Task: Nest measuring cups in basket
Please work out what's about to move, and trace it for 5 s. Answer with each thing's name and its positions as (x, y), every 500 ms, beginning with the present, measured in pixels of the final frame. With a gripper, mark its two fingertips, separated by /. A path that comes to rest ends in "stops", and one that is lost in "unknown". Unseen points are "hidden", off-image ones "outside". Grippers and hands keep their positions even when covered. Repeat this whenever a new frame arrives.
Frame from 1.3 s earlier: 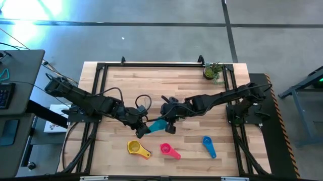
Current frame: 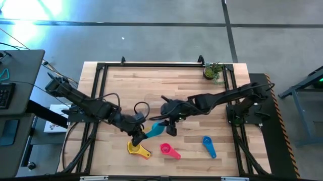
teal measuring cup: (155, 131) (147, 140) (139, 149) (131, 158) (130, 152) (128, 145) (128, 141) stops
robot's left gripper: (147, 137)/(147, 137) (141, 147)/(141, 147) (131, 159)/(131, 159) (120, 166)/(120, 166) (114, 164)/(114, 164) (115, 156)/(115, 156) (118, 152)/(118, 152) stops
robot's right gripper: (158, 124)/(159, 120) (161, 127)/(161, 122) (158, 136)/(158, 131) (145, 140)/(146, 135) (143, 138)/(144, 133) (145, 143)/(146, 138) (148, 148)/(150, 143) (149, 148)/(151, 144) (148, 152)/(149, 148) (143, 155)/(144, 150) (144, 152)/(145, 148)

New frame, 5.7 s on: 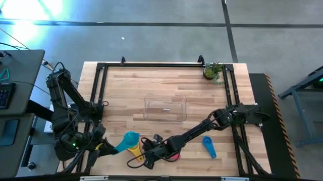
teal measuring cup: (128, 141) (128, 141) (130, 142) (132, 140) (136, 139) (139, 144) (137, 150) (136, 152) (134, 153) (131, 148) (128, 142)
robot's left gripper: (118, 152)/(118, 152) (118, 152)/(118, 152) (123, 153)/(123, 153) (127, 152)/(127, 152) (137, 149)/(137, 149) (138, 156)/(138, 156) (136, 162)/(136, 162) (135, 164)/(135, 164) (132, 165)/(132, 165) (128, 160)/(128, 160) (125, 154)/(125, 154)
robot's right gripper: (144, 154)/(146, 150) (141, 157)/(143, 152) (145, 154)/(146, 149) (154, 140)/(154, 135) (159, 110)/(160, 104) (164, 104)/(165, 98) (164, 106)/(165, 100) stops

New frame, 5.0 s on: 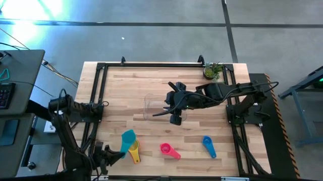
teal measuring cup: (128, 141) (128, 139) (131, 143) (132, 147) stops
robot's left gripper: (125, 154)/(125, 154) (126, 150)/(126, 150) (129, 153)/(129, 153) (129, 158)/(129, 158) (129, 158)/(129, 158) (128, 158)/(128, 158) (129, 158)/(129, 158) (130, 159)/(130, 159) (130, 159)/(130, 160) (128, 162)/(128, 162) (127, 167)/(128, 167)

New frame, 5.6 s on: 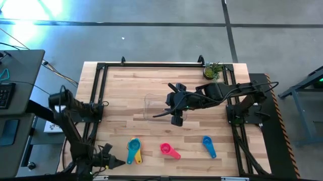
robot's left gripper: (125, 164)/(125, 164) (122, 154)/(123, 154) (122, 155)/(123, 156) (129, 159)/(130, 159) (133, 159)/(135, 159) (130, 164)/(131, 165) (121, 149)/(121, 150) (116, 142)/(117, 143) (115, 140)/(116, 141) stops
robot's right gripper: (165, 109)/(166, 104) (165, 109)/(166, 104) (165, 109)/(166, 104) (165, 109)/(166, 104) (165, 109)/(166, 104) (167, 115)/(168, 110) (179, 125)/(181, 120) (177, 139)/(179, 135) (167, 145)/(168, 141) stops

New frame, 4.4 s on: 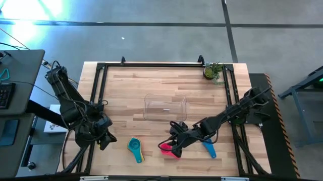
pink measuring cup: (170, 151) (170, 151) (171, 151) (172, 151) (173, 151) (169, 152) (164, 151) (162, 143) (161, 138) stops
robot's left gripper: (116, 139)/(117, 141) (116, 139)/(117, 140) (116, 139)/(117, 140) (116, 139)/(117, 140) (116, 138)/(117, 139) (114, 142)/(114, 144) (117, 148)/(117, 150) (124, 161)/(124, 162) (130, 161)/(130, 163) (134, 160)/(134, 161) (140, 155)/(140, 156)
robot's right gripper: (167, 144)/(169, 139) (167, 145)/(169, 140) (168, 146)/(170, 142) (168, 147)/(170, 143) (169, 146)/(169, 146) (166, 148)/(166, 148) (161, 145)/(161, 145) (158, 138)/(158, 138) (157, 133)/(157, 133) (157, 131)/(157, 131) (157, 131)/(157, 131)

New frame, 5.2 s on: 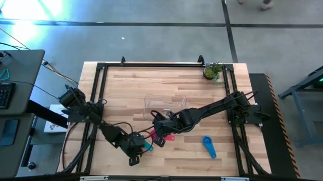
pink measuring cup: (161, 136) (159, 136) (151, 136) (140, 134) (132, 130) (132, 130) (138, 134) (142, 140) stops
robot's left gripper: (142, 152)/(142, 154) (140, 159)/(140, 160) (128, 149)/(127, 151) (117, 135)/(117, 137) (113, 131)/(113, 133) (109, 126)/(109, 128) stops
robot's right gripper: (157, 131)/(157, 131) (157, 130)/(157, 130) (147, 131)/(147, 131) (139, 128)/(139, 128) (127, 123)/(127, 123) (131, 120)/(131, 120) (136, 127)/(136, 127) (140, 134)/(140, 134) stops

